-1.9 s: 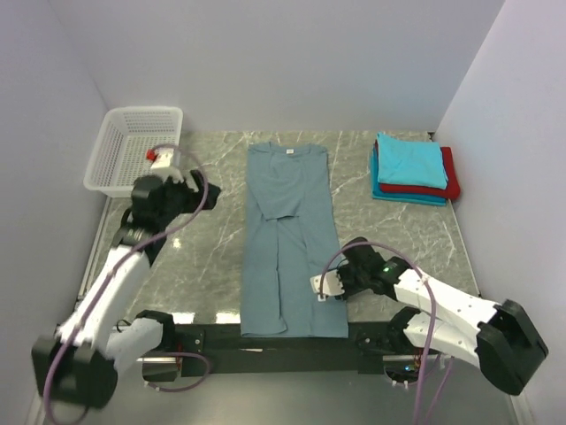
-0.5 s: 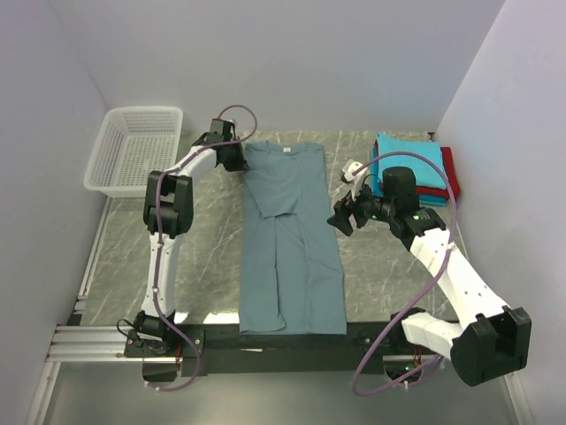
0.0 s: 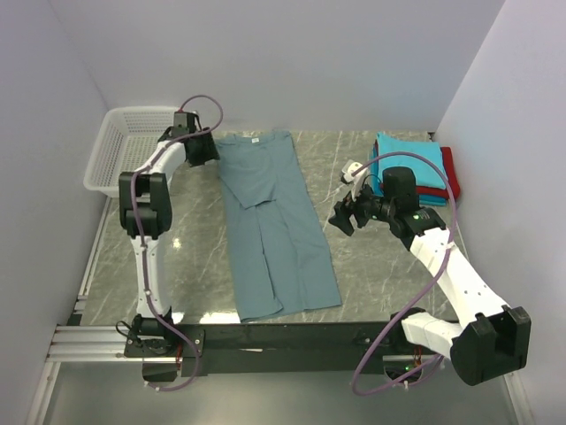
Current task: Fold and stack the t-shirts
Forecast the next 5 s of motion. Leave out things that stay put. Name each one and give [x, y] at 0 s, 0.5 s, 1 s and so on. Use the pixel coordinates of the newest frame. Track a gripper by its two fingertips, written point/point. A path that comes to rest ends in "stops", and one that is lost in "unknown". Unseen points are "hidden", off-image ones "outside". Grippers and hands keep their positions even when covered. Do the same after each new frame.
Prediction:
grey-blue t-shirt: [272, 228] [272, 228] [272, 228] [272, 228] [272, 228] [272, 228] [272, 228] [272, 228] [271, 226] [266, 208] [267, 196]
robot's left gripper: [206, 161]/[220, 155] [213, 143]/[237, 152] [261, 297]/[277, 313] [246, 310]/[263, 323] [248, 314]/[260, 322] [254, 315]/[256, 316] [255, 316]/[257, 317] [256, 316]/[257, 317] [257, 314]/[258, 315] [256, 278]/[257, 279] [238, 209]/[239, 209]
robot's right gripper: [329, 220]/[343, 200] [327, 241]/[329, 218] [344, 282]/[340, 257] [344, 287]/[339, 262] [340, 302]/[330, 278] [339, 310]/[327, 287] [336, 311]/[326, 290] [328, 310]/[323, 302] [323, 299]/[323, 298] [323, 255]/[323, 255] [296, 187]/[297, 187]

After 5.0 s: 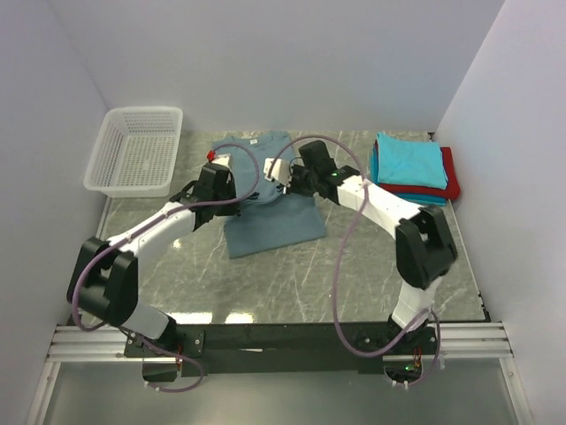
grey-blue t-shirt: [267, 196] [266, 192] [266, 189] [265, 188] [264, 188] [264, 188] [264, 188] [264, 188] [264, 188] [276, 206] [287, 220]
robot's left gripper: [237, 206]/[238, 206] [231, 193]/[232, 193] [234, 186]/[235, 186] [234, 185]/[235, 185] [202, 162]/[222, 158] [229, 197]/[246, 209] [238, 238]/[247, 256] [232, 232]/[240, 246] [238, 235]/[238, 236] [245, 247]/[245, 247] [263, 284]/[263, 284]
robot's right gripper: [294, 184]/[294, 184] [285, 174]/[285, 174] [291, 169]/[292, 169] [289, 164]/[289, 164] [293, 160]/[301, 147] [312, 198]/[312, 181] [314, 242]/[308, 226] [310, 233]/[306, 217] [306, 220]/[306, 218] [314, 236]/[314, 235] [342, 274]/[341, 273]

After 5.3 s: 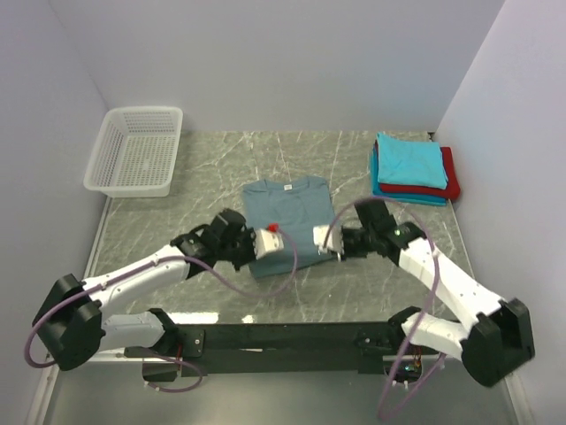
grey-blue t-shirt: [292, 225] [292, 207] [287, 193] [285, 184] [282, 182] [280, 180] [275, 178] [272, 177] [266, 174] [273, 171] [273, 171]
robot's left gripper: [259, 255]/[259, 255] [257, 185]/[257, 185] [251, 170]/[251, 170] [246, 158]/[246, 158] [242, 155]/[242, 155] [236, 154]/[236, 154] [231, 156]/[231, 156] [232, 158]/[232, 158] [210, 139]/[230, 143] [221, 172]/[237, 167] [239, 199]/[249, 192]
robot's right gripper: [339, 247]/[339, 247] [322, 174]/[322, 173] [317, 162]/[317, 162] [313, 150]/[313, 149] [308, 147]/[308, 146] [301, 142]/[302, 142] [297, 142]/[298, 141] [294, 141]/[294, 141] [287, 136]/[298, 125] [316, 141]/[330, 134] [306, 165]/[319, 165]

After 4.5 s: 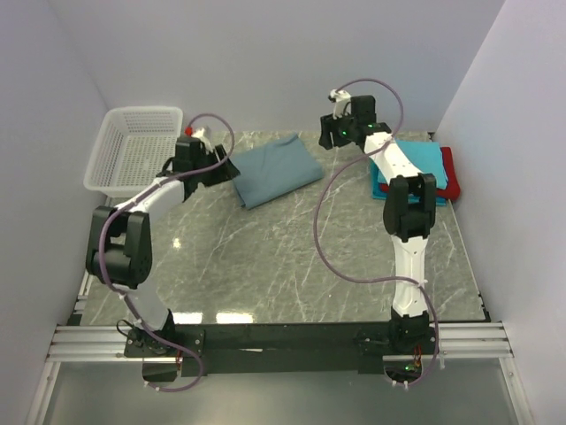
grey-blue t-shirt: [273, 171] [273, 171] [271, 173] [274, 192] [278, 212] stops
robot's left gripper: [226, 177]/[239, 172] [240, 199]/[250, 192] [248, 199]/[248, 199] [248, 219]/[248, 219] [229, 235]/[238, 228] [254, 219]/[255, 219] [262, 240]/[263, 239] [263, 241]/[264, 241] [247, 208]/[259, 207] [200, 188]/[228, 189] [198, 195]/[225, 197]
robot's right gripper: [318, 143]/[331, 137] [306, 166]/[318, 165] [305, 171]/[317, 172] [312, 197]/[317, 197] [320, 220]/[333, 219] [312, 181]/[314, 181] [308, 188]/[309, 188] [306, 173]/[308, 173] [317, 169]/[329, 169] [312, 192]/[327, 193] [300, 193]/[314, 194]

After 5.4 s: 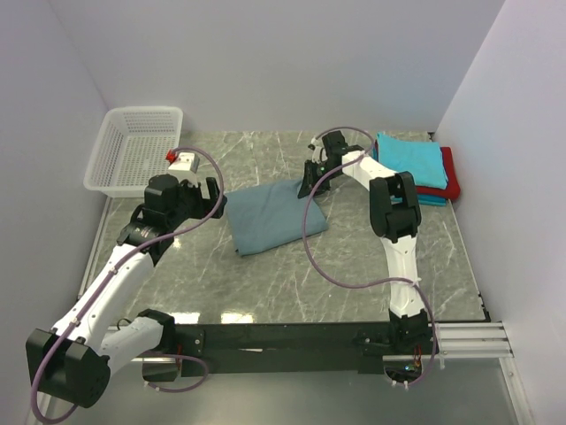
grey-blue t-shirt: [275, 216] [288, 209] [342, 181] [373, 168] [380, 161] [396, 145] [402, 145] [410, 145] [415, 146] [421, 149] [422, 152]
robot's right gripper: [299, 197]/[301, 198] [318, 188]/[319, 188] [360, 153]/[361, 152] [381, 134]/[382, 134] [388, 125]/[390, 124] [406, 109]/[408, 108] [417, 108]/[418, 107] [425, 110]/[427, 109] [432, 107]/[434, 106] [441, 111]/[443, 110] [438, 115]/[452, 109]

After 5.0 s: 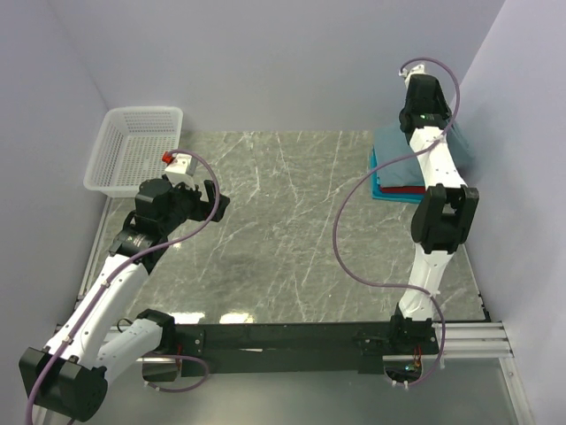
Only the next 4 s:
robot's right gripper: [438, 115]/[452, 109] [430, 118]/[449, 110] [396, 147]/[417, 139] [419, 143]/[425, 141] [444, 125]/[449, 123] [453, 135]/[455, 134] [457, 138]/[460, 136] [452, 144]/[455, 143] [418, 123]/[422, 122]

